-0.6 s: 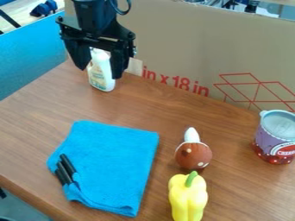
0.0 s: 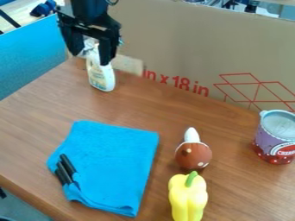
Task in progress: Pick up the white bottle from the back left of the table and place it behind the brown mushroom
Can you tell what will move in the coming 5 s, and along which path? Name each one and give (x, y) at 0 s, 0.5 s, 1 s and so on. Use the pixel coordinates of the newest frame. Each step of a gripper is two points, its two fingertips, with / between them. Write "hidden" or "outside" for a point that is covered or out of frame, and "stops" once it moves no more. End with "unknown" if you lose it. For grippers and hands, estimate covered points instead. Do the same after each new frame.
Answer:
white detergent bottle: (100, 70) (100, 70) (100, 70) (100, 70) (100, 70) (103, 71) (99, 73) (122, 84) (166, 102) (169, 102) (169, 102)
black robot gripper: (75, 55)/(104, 65) (79, 53)/(105, 62) (82, 51)/(106, 59) (85, 49)/(107, 57) (86, 48)/(107, 57) (94, 51)/(104, 54) (91, 53)/(100, 56) (115, 63)/(125, 66) (161, 80)/(171, 84) (161, 78)/(178, 83) (158, 64)/(184, 72)

